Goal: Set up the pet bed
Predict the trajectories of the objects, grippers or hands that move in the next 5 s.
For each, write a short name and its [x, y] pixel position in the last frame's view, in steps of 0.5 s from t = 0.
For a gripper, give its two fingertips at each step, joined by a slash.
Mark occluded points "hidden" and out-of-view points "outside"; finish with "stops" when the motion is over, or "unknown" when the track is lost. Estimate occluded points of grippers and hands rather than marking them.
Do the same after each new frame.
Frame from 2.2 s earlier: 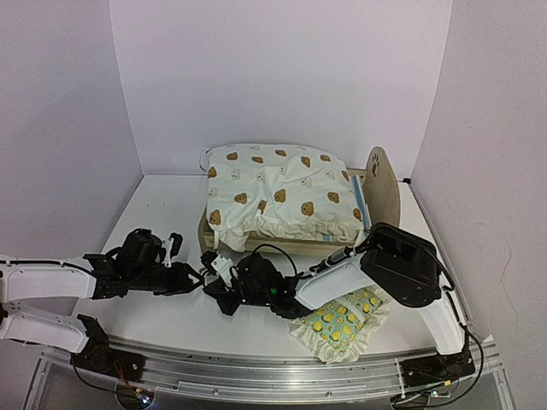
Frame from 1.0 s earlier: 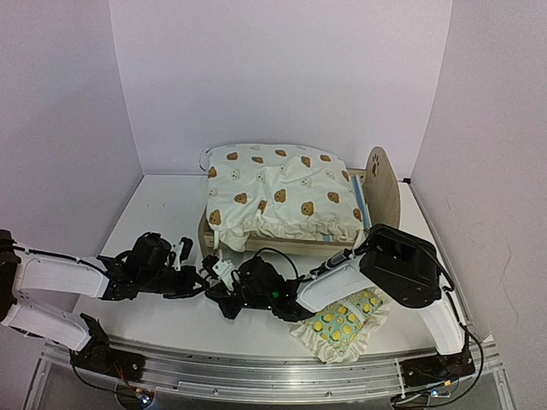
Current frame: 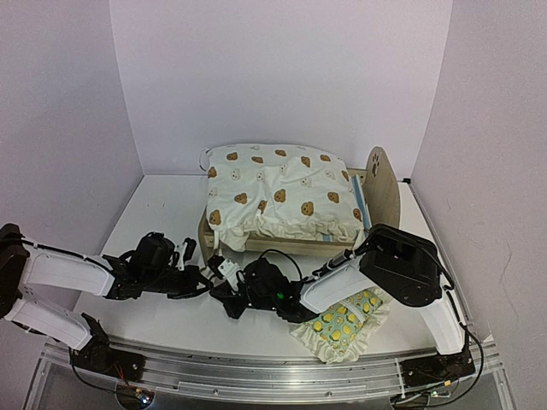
robot's left gripper: [212, 286]/[212, 286] [205, 280]/[205, 280] [197, 277]/[197, 277] [197, 278]/[197, 278] [197, 277]/[197, 277] [197, 276]/[197, 276] [197, 277]/[197, 277] [195, 275]/[195, 275] [190, 270]/[190, 270] stops
robot's right gripper: [212, 292]/[212, 292] [219, 293]/[231, 280] [225, 269]/[240, 259] [218, 276]/[232, 266] [213, 278]/[227, 264] [213, 280]/[225, 263] [214, 282]/[224, 264] [210, 303]/[213, 279] [206, 280]/[208, 260] [218, 273]/[222, 256] [225, 277]/[232, 260]

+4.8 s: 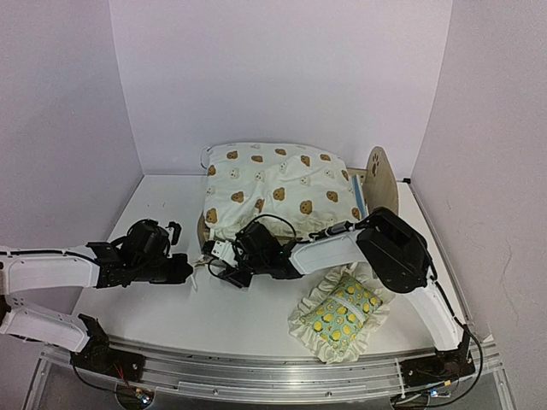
robot's left gripper: [190, 270]/[190, 270] [190, 271]/[190, 271] [191, 272]/[191, 272] [192, 271]/[192, 271] [194, 257]/[194, 257] [194, 256]/[194, 256] [185, 268]/[197, 266] [178, 252]/[192, 249] [175, 243]/[188, 239] [186, 238]/[197, 234] [186, 235]/[196, 231]
robot's right gripper: [221, 275]/[228, 258] [218, 271]/[226, 255] [223, 268]/[226, 263] [229, 272]/[229, 272] [234, 277]/[234, 277] [226, 247]/[226, 247] [220, 235]/[220, 235] [218, 237]/[218, 237] [211, 236]/[211, 236] [205, 235]/[205, 235] [204, 240]/[204, 240]

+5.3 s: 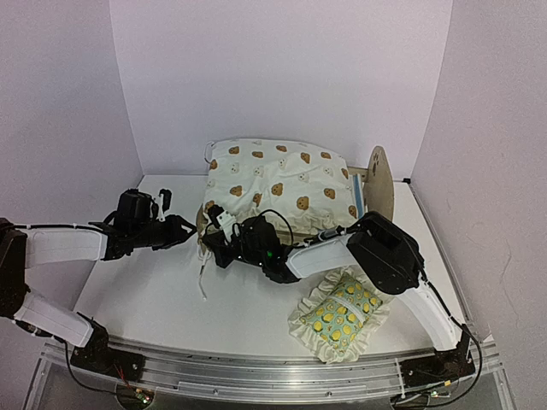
robot's left gripper: [186, 232]/[195, 229] [172, 225]/[185, 220] [184, 237]/[192, 233] [187, 234]/[195, 231] [190, 234]/[199, 230] [193, 240]/[202, 236] [202, 243]/[211, 241] [203, 241]/[213, 240] [203, 234]/[211, 234] [207, 229]/[213, 229] [205, 227]/[215, 227]
robot's right gripper: [206, 239]/[206, 239] [202, 230]/[202, 230] [201, 227]/[201, 227] [202, 226]/[202, 226] [203, 229]/[203, 229] [203, 229]/[203, 229] [206, 227]/[206, 227] [208, 226]/[208, 226] [209, 224]/[209, 224] [210, 221]/[210, 221] [210, 218]/[210, 218]

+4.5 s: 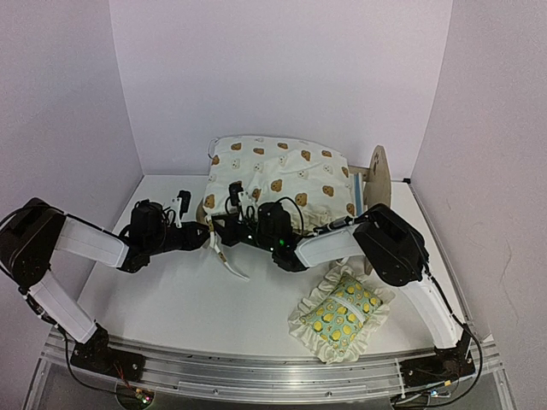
robot's left gripper: [207, 229]/[213, 229] [205, 227]/[215, 227] [212, 224]/[216, 225] [211, 218]/[211, 218] [205, 218]/[205, 218] [197, 219]/[197, 219] [195, 220]/[195, 220] [194, 221]/[195, 221] [195, 186]/[195, 186] [192, 177]/[192, 177] [171, 169]/[178, 166]
robot's right gripper: [210, 221]/[210, 221] [210, 218]/[210, 218] [211, 217]/[211, 217] [211, 223]/[211, 223] [215, 228]/[222, 226] [220, 247]/[231, 241] [207, 249]/[217, 243] [210, 252]/[210, 252] [227, 265]/[227, 265] [226, 261]/[226, 261] [226, 265]/[237, 260]

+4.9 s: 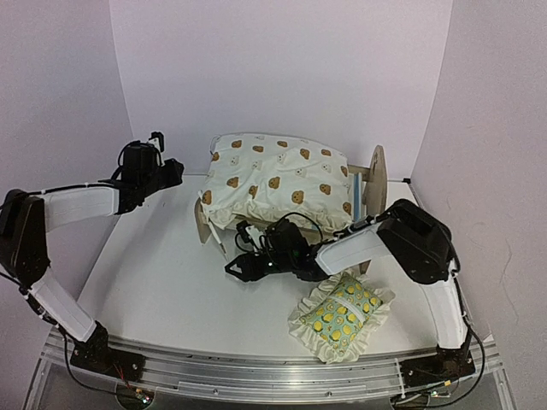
wooden pet bed frame: [295, 200] [295, 200] [295, 200] [295, 200] [284, 202] [255, 208] [224, 223] stops
white bear-print cushion with ties: [276, 181] [276, 181] [276, 181] [276, 181] [264, 184] [235, 192] [197, 209] [192, 212] stops
robot's left gripper: [176, 169]/[182, 168] [175, 208]/[188, 203] [242, 240]/[256, 242] [272, 230]/[287, 234] [276, 232]/[290, 237] [264, 224]/[279, 229] [265, 225]/[282, 234] [260, 220]/[280, 241] [255, 217]/[268, 244] [256, 219]/[264, 241] [264, 222]/[264, 223]
robot's right gripper: [227, 268]/[237, 264] [271, 223]/[295, 213] [353, 208]/[385, 198] [374, 186]/[401, 181] [375, 195]/[380, 195] [342, 196]/[348, 195] [299, 204]/[312, 201] [319, 186]/[342, 179] [353, 206]/[376, 200] [350, 217]/[373, 211] [345, 231]/[363, 226]

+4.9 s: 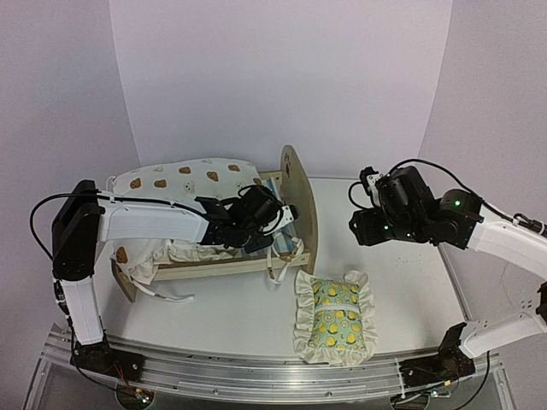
white bear-print cushion with ties: [193, 212] [196, 213] [200, 214] [200, 215] [200, 215] [200, 214] [202, 214] stops
robot's left gripper: [260, 226]/[260, 227] [276, 215]/[276, 215] [271, 205]/[271, 206] [271, 209]/[271, 209] [271, 203]/[271, 204] [273, 202]/[273, 202] [273, 200]/[274, 200] [272, 191]/[273, 191] stops
robot's right gripper: [351, 225]/[371, 220] [328, 248]/[343, 244] [284, 280]/[297, 274] [258, 278]/[271, 271] [251, 275]/[263, 268] [251, 275]/[263, 265] [246, 282]/[254, 274] [260, 272]/[257, 262] [283, 263]/[296, 250] [282, 263]/[297, 246] [281, 254]/[290, 242]

